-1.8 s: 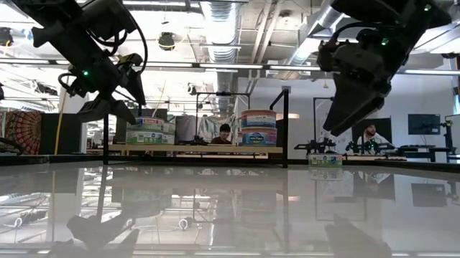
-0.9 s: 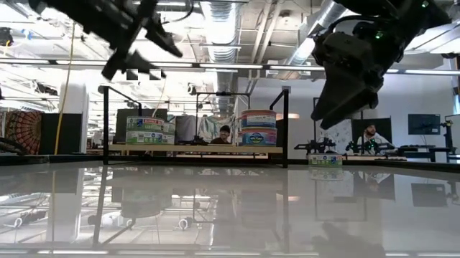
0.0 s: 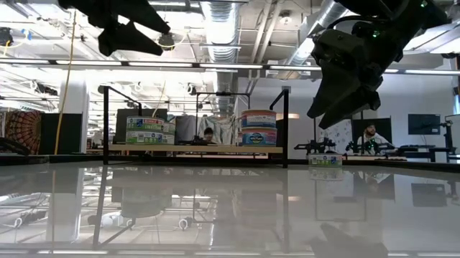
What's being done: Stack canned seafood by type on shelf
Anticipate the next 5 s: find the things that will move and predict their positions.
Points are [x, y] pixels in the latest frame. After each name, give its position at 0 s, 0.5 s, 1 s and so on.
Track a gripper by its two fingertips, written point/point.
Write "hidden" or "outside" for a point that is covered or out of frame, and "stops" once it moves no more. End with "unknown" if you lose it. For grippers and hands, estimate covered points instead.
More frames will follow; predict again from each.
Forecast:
blue and pink salmon can: hidden hidden hidden hidden hidden hidden hidden hidden hidden [146, 161] [174, 160]
robot's left gripper: [163, 50]/[169, 31] [162, 49]/[168, 30] [162, 49]/[169, 30] [162, 49]/[169, 30] [160, 54]/[166, 35] [127, 84]/[129, 67] outside outside outside [90, 169]/[111, 162] [200, 120]/[219, 107]

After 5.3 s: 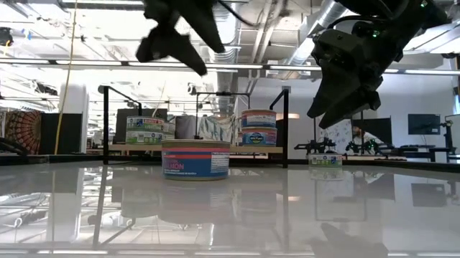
blue and pink salmon can: [195, 160] [195, 160] [195, 160] [195, 160] [195, 160] [195, 160] [195, 160] [195, 160] [191, 160] [187, 160] [185, 160]
robot's left gripper: [205, 73]/[219, 56] [169, 71]/[174, 49] [144, 125]/[151, 108] [143, 130]/[151, 114] [145, 130]/[154, 113] [142, 132]/[155, 113] [142, 133]/[157, 113] [138, 140]/[165, 104] [136, 141]/[167, 103] [144, 175]/[179, 133] [147, 174]/[183, 131]
robot's right gripper: [310, 117]/[321, 127] [310, 117]/[321, 127] [296, 107]/[308, 121] [291, 107]/[306, 121] [240, 85]/[258, 105] [228, 132]/[255, 149] [218, 121]/[244, 141] [210, 124]/[236, 145] [212, 136]/[231, 151] [212, 148]/[226, 157] [217, 151]/[222, 155]

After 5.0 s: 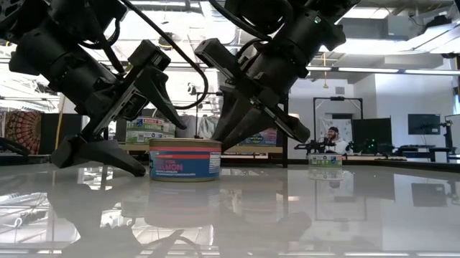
blue and pink salmon can: [185, 160] [196, 158] [205, 156] [204, 157] [202, 161] [202, 156] [201, 147] [198, 143] [192, 141] [186, 143] [185, 143]
robot's left gripper: [147, 174]/[183, 131] [154, 181]/[192, 134] [160, 192]/[200, 138] [148, 202]/[191, 149] [141, 184]/[180, 144] [142, 187]/[185, 135] [141, 192]/[185, 137] [166, 177]/[204, 124] [165, 181]/[203, 130] [167, 177]/[203, 129] [162, 177]/[199, 124]
robot's right gripper: [217, 151]/[222, 155] [221, 154]/[226, 157] [225, 156]/[230, 159] [234, 162]/[239, 165] [236, 163]/[242, 166] [239, 165]/[244, 167] [245, 168]/[247, 169] [239, 165]/[241, 166] [228, 160]/[230, 161] [215, 149]/[217, 150] [211, 140]/[213, 142]

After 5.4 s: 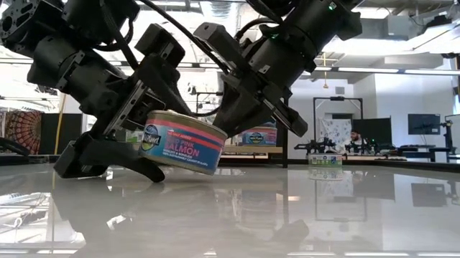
blue and pink salmon can: [183, 143] [185, 145] [188, 145] [196, 137] [208, 128] [224, 117] [223, 121] [221, 125] [220, 130] [221, 130] [225, 129]
robot's left gripper: [158, 176]/[192, 127] [162, 167]/[183, 135] [167, 166]/[188, 134] [173, 159]/[193, 126] [196, 142]/[212, 112] [229, 124]/[236, 105] [218, 132]/[225, 117] [214, 135]/[220, 120] [210, 137]/[217, 121] [213, 135]/[219, 115] [218, 131]/[226, 112]
robot's right gripper: [211, 139]/[213, 140] [210, 136]/[212, 138] [242, 109]/[251, 116] [319, 88]/[327, 94] [369, 98]/[373, 106] [357, 89]/[360, 100] [358, 91]/[358, 101] [354, 95]/[354, 104] [355, 94]/[355, 104] [357, 93]/[356, 103] [360, 93]/[359, 103]

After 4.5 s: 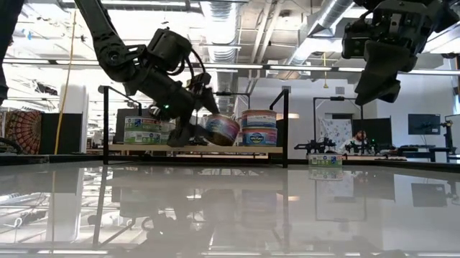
green and white tuna can: [325, 161] [325, 161] [325, 161] [325, 161] [325, 161] [325, 161] [325, 161] [331, 161] [366, 164] [259, 168] [248, 168]
robot's left gripper: [213, 135]/[219, 115] [218, 131]/[226, 112] [211, 134]/[225, 117] [216, 107]/[234, 88] [206, 110]/[229, 92] [187, 105]/[207, 88] [171, 106]/[191, 92] [141, 114]/[161, 104] [119, 112]/[133, 106] [126, 108]/[136, 97] [138, 131]/[146, 110]
robot's right gripper: [357, 93]/[356, 103] [360, 93]/[359, 103] [359, 90]/[358, 101] [359, 91]/[358, 101] [363, 101]/[365, 107] [349, 123]/[351, 124] [324, 150]/[324, 150] [338, 164]/[338, 164] [373, 163]/[374, 163] [281, 168]/[282, 169] [259, 79]/[260, 81]

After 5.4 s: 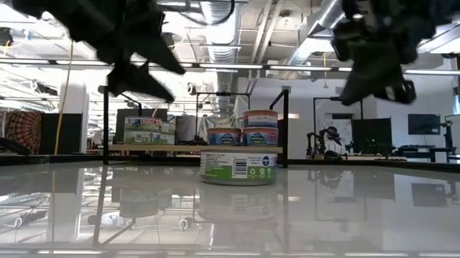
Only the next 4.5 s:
robot's left gripper: [173, 97]/[182, 73] [183, 93]/[192, 64] [175, 105]/[189, 72] [186, 105]/[207, 73] [188, 106]/[209, 74] [188, 106]/[209, 75] [193, 107]/[214, 81] [192, 113]/[214, 88] [175, 155]/[205, 127] [182, 160]/[213, 132]
robot's right gripper: [343, 101]/[343, 102] [306, 117]/[307, 121] [273, 114]/[282, 132] [266, 125]/[276, 140] [264, 125]/[274, 139] [266, 126]/[276, 141] [271, 132]/[281, 145] [273, 135]/[284, 148] [264, 149]/[276, 163] [264, 149]/[276, 163]

